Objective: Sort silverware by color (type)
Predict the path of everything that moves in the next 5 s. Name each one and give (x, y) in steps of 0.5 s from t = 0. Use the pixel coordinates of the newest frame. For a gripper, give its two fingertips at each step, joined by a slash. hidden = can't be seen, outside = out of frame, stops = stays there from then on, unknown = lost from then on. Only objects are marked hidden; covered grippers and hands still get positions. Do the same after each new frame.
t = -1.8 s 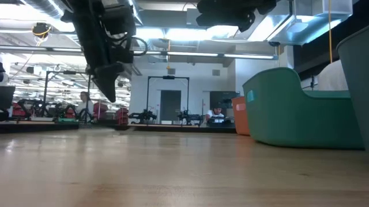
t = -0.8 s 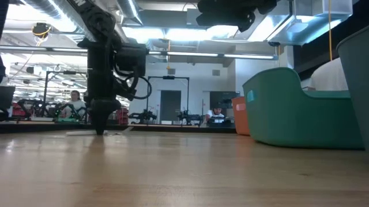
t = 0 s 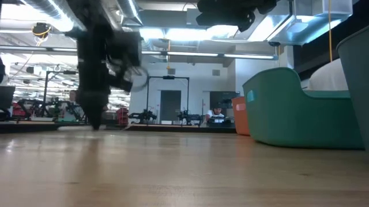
white plastic fork: (95, 128) (127, 78) (141, 53) (142, 46) (142, 39) (151, 35) (175, 38) (240, 57) (305, 76) (323, 90) (327, 101)
robot's left gripper: (97, 127)/(97, 128) (129, 82)/(129, 82) (141, 36)/(139, 34) (144, 26)/(142, 24) (146, 27)/(144, 25) (146, 27)/(144, 25) (145, 33)/(142, 29) (144, 35)/(140, 31) (147, 26)/(143, 21) (146, 26)/(140, 21) (146, 26)/(140, 21)
robot's right gripper: (198, 10)/(197, 22) (197, 13)/(198, 24) (177, 15)/(181, 24) (150, 8)/(157, 20) outside/(152, 10) (147, 3)/(148, 4) outside (261, 2)/(261, 2) (306, 68)/(306, 68) (316, 97)/(316, 97) (317, 105)/(317, 105)

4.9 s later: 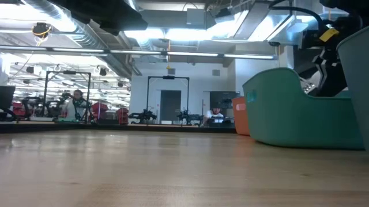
robot's left gripper: (146, 27)/(140, 21) (145, 27)/(140, 21) (145, 27)/(140, 21) (147, 28)/(142, 22) (151, 28)/(147, 23) (129, 38)/(125, 34) (101, 33)/(99, 31) (93, 35)/(93, 35) (90, 45)/(90, 44) stops
robot's right gripper: (317, 104)/(317, 104) (316, 104)/(316, 104) (321, 97)/(317, 96) (270, 30)/(266, 37) (251, 24)/(248, 30) (283, 15)/(276, 24) (299, 16)/(298, 17) (314, 13)/(313, 13) (310, 33)/(310, 33) (310, 42)/(309, 42) (310, 42)/(309, 42)

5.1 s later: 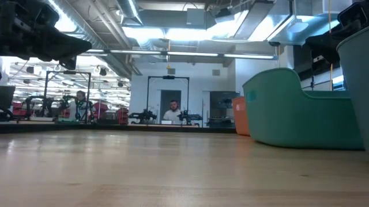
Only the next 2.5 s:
robot's right gripper: (310, 42)/(309, 42) (362, 18)/(362, 18) stops

